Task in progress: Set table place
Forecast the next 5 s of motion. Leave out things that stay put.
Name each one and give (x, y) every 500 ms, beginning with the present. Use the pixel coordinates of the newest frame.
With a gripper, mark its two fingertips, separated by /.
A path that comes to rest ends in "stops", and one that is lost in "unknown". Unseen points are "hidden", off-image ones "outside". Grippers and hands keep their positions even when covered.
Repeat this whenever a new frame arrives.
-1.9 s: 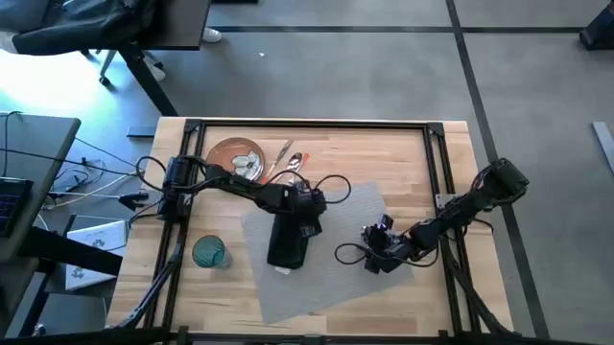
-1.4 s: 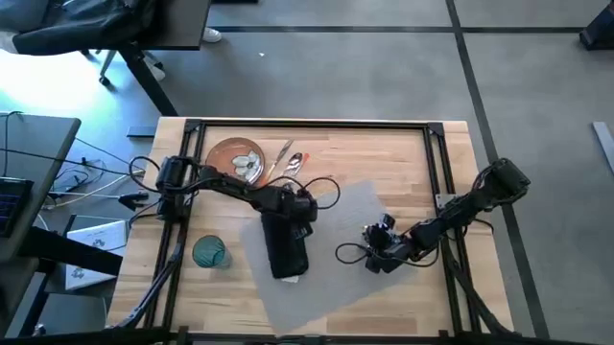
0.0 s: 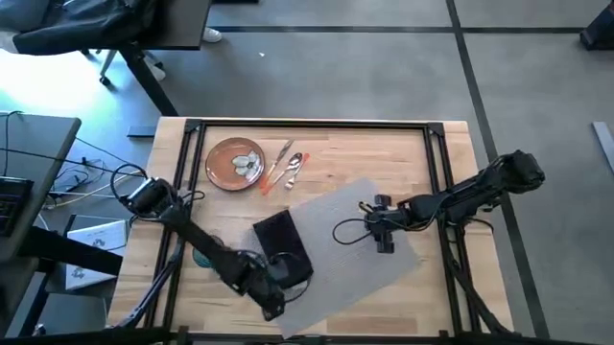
gray placemat: (328, 253) (328, 256) (330, 261) (330, 263) (330, 263) (329, 264) stops
black folded napkin: (283, 249) (284, 246) (286, 245) (287, 245) (287, 245) (284, 248) (281, 252) (278, 254) (277, 257) (276, 261) (274, 265)
left gripper: (255, 282)/(270, 268) (252, 277)/(264, 264) (251, 275)/(262, 263) (267, 257)/(279, 240) (279, 251)/(287, 236) (283, 252)/(290, 239) (286, 253)/(292, 241) (288, 254)/(293, 243) (283, 250)/(288, 241) (273, 243)/(278, 236) (263, 236)/(269, 231)
right gripper: (376, 231)/(374, 223) (379, 240)/(378, 232) (384, 248)/(383, 241) (380, 249)/(378, 242) stops

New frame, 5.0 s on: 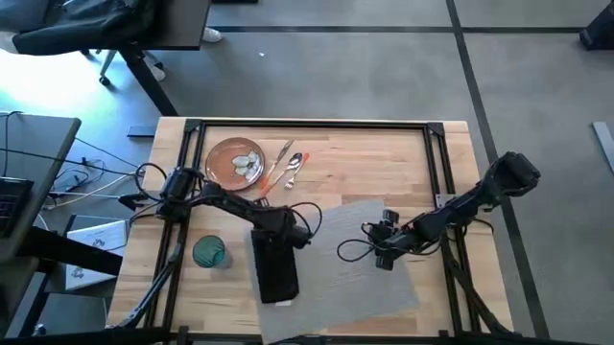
left gripper: (263, 236)/(269, 231) (260, 239)/(266, 234) (270, 262)/(276, 255) (278, 273)/(284, 267) (275, 275)/(281, 269) (261, 281)/(268, 276) (245, 296)/(256, 288) (243, 300)/(255, 291) (247, 295)/(258, 284) (247, 290)/(258, 279) (248, 282)/(260, 270)

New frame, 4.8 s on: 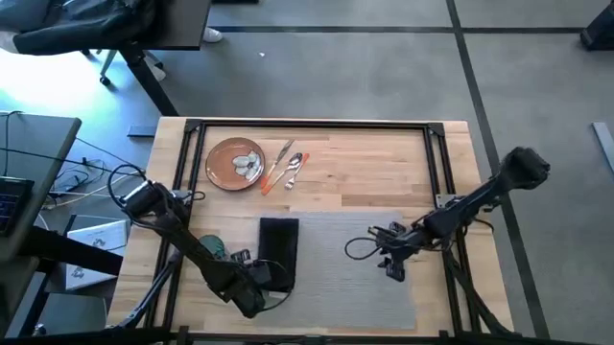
left gripper: (247, 287)/(258, 275) (251, 276)/(263, 262) (269, 238)/(277, 220) (293, 183)/(294, 165) (296, 173)/(295, 158) (299, 171)/(296, 161) (301, 170)/(299, 167) (296, 196)/(295, 193) (278, 251)/(281, 249) (275, 262)/(279, 261) (276, 259)/(280, 259)
right gripper: (388, 254)/(386, 246) (386, 247)/(384, 239) (383, 241)/(381, 234) (376, 243)/(374, 235) (373, 248)/(371, 240) (373, 248)/(371, 241) (374, 250)/(372, 242) (378, 255)/(376, 247) (384, 263)/(382, 255) (385, 267)/(383, 259) (383, 268)/(381, 260)

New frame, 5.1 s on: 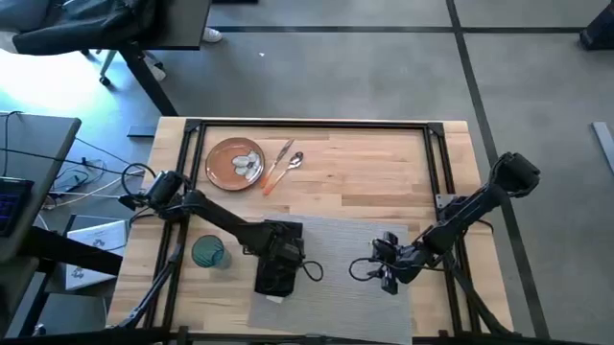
orange-handled spoon: (284, 172) (284, 172) (284, 172) (284, 172) (284, 172) (284, 172) (284, 172) (291, 174) (302, 176) (337, 218) (367, 253)
left gripper: (276, 259)/(280, 259) (274, 259)/(283, 256) (272, 260)/(285, 254) (270, 260)/(284, 253) (270, 258)/(284, 249) (273, 219)/(281, 204) (281, 183)/(279, 169) (291, 177)/(286, 168) (302, 178)/(299, 174) (335, 221)/(336, 216) (364, 257)/(367, 252)
right gripper: (383, 268)/(381, 261) (380, 262)/(378, 254) (377, 256)/(375, 248) (376, 255)/(374, 248) (374, 253)/(372, 245) (371, 249)/(369, 241) (370, 246)/(368, 238) (374, 245)/(372, 238) (381, 245)/(379, 238) (401, 237)/(398, 226) (417, 230)/(413, 216)

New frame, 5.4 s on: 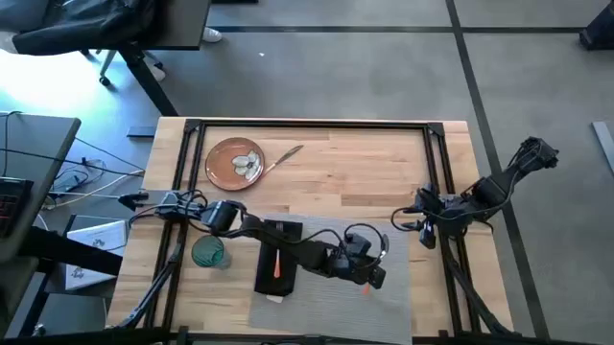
black folded napkin: (279, 258) (279, 258) (279, 258) (279, 258) (281, 255) (283, 253) (285, 250) (287, 248) stops
orange-handled fork: (278, 249) (278, 249) (278, 249) (278, 249) (280, 247) (283, 245) (285, 242) stops
orange-handled spoon: (376, 263) (376, 263) (374, 263) (374, 264) (377, 267) (381, 271) (384, 275) (388, 278) (393, 280) stops
left gripper: (374, 265)/(378, 262) (370, 268)/(379, 259) (350, 270)/(357, 253) (332, 277)/(339, 257) stops
right gripper: (420, 228)/(416, 214) (419, 228)/(415, 214) (407, 245)/(403, 229) (386, 263)/(378, 253) (383, 268)/(375, 262) (385, 271)/(379, 266) (387, 274)/(382, 271) (391, 275)/(386, 273) (395, 276)/(390, 274) (399, 277)/(394, 275) (399, 271)/(391, 266)

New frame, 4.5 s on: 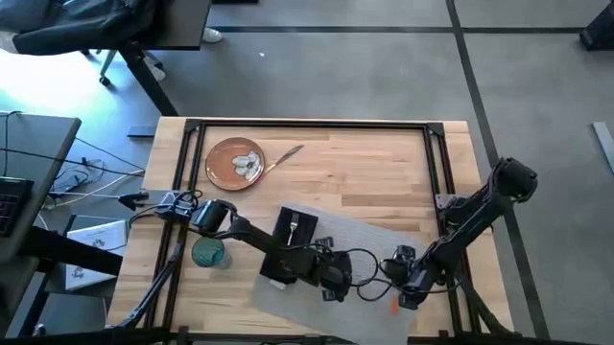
gray placemat: (341, 273) (338, 273) (336, 272) (335, 272) (333, 272) (333, 262) (333, 256) (333, 256) (333, 256) (333, 250) (332, 244)
black folded napkin: (289, 245) (287, 245) (285, 244) (284, 245) (282, 246) (281, 239) (281, 235) stops
orange-handled fork: (289, 239) (287, 238) (286, 238) (285, 238) (283, 239) (282, 232) (281, 228) stops
orange-handled spoon: (397, 283) (396, 282) (394, 282) (393, 281) (392, 277) (392, 262) (391, 253) (391, 253) (391, 253) (392, 243) (390, 233)
left gripper: (332, 282)/(340, 261) (330, 280)/(338, 259) (328, 278)/(336, 257) (327, 278)/(334, 257) (320, 277)/(327, 255) (322, 270)/(328, 249) (319, 244)/(324, 223) (309, 187)/(310, 167) (293, 155)/(287, 138) (285, 159)/(277, 143) (281, 166)/(274, 153)
right gripper: (399, 277)/(394, 275) (399, 271)/(391, 266) (399, 265)/(389, 258) (397, 266)/(387, 258) (388, 262)/(381, 252) (382, 249)/(377, 239) (381, 244)/(377, 234) (387, 249)/(383, 240) (371, 264)/(367, 258) (366, 260)/(362, 254) (361, 251)/(357, 245)

